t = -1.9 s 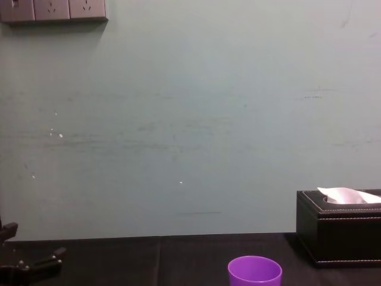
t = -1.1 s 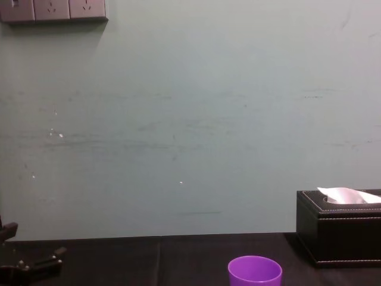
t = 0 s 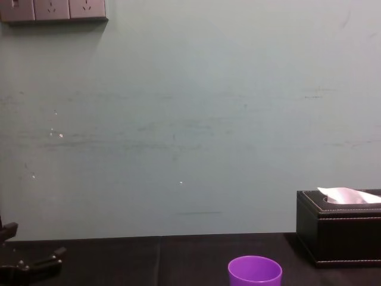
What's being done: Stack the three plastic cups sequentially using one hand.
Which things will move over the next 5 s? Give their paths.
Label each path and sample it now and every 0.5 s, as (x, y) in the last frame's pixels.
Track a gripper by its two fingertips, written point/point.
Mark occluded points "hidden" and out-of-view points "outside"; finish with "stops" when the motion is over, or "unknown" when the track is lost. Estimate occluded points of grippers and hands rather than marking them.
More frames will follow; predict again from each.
blue plastic cup: hidden hidden (380, 285) (373, 277) (344, 247) (315, 241) (291, 233) (277, 230) (266, 230) (260, 231) (256, 235)
right gripper: outside outside outside outside (332, 250)/(341, 223) (300, 242)/(312, 218) (274, 232)/(289, 211) (260, 228)/(276, 209) (249, 227)/(265, 209) (243, 229)/(259, 211) (240, 233)/(256, 215)

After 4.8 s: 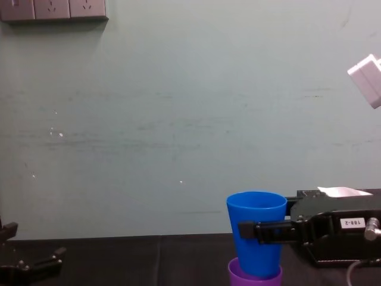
blue plastic cup: (257, 233) (255, 238) (257, 245) (257, 248) (255, 284) stops
right gripper: (240, 230)/(257, 213) (239, 237)/(255, 219) (240, 244)/(257, 226) (240, 247)/(257, 228) (238, 250)/(263, 222) (241, 246)/(266, 219) (293, 253)/(310, 219) (340, 265)/(365, 251) outside outside outside

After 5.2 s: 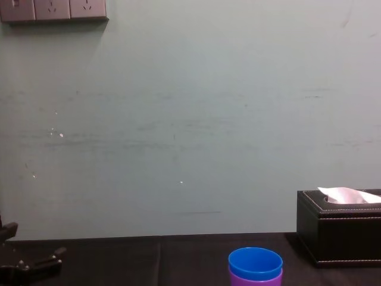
yellow-green plastic cup: hidden hidden hidden hidden hidden hidden (301, 285) (287, 254) (272, 223) (268, 221) (264, 221)
right gripper: outside outside outside outside outside outside (289, 285)/(296, 267) (273, 252)/(283, 233) (257, 219)/(271, 200) (253, 216)/(267, 198) (249, 215)/(263, 198)

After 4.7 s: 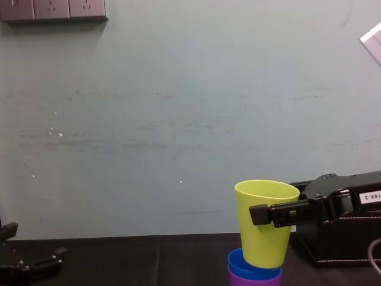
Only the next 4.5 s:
yellow-green plastic cup: (266, 222) (262, 221) (260, 226) (257, 231) (254, 240) (255, 254) (255, 275) stops
right gripper: (252, 216)/(266, 198) (248, 215)/(262, 198) (245, 220)/(259, 203) (243, 227)/(257, 209) (240, 235)/(255, 216) (239, 236)/(258, 213) (242, 234)/(262, 209) (258, 226)/(281, 202) (282, 233)/(309, 211) (306, 240)/(337, 219)

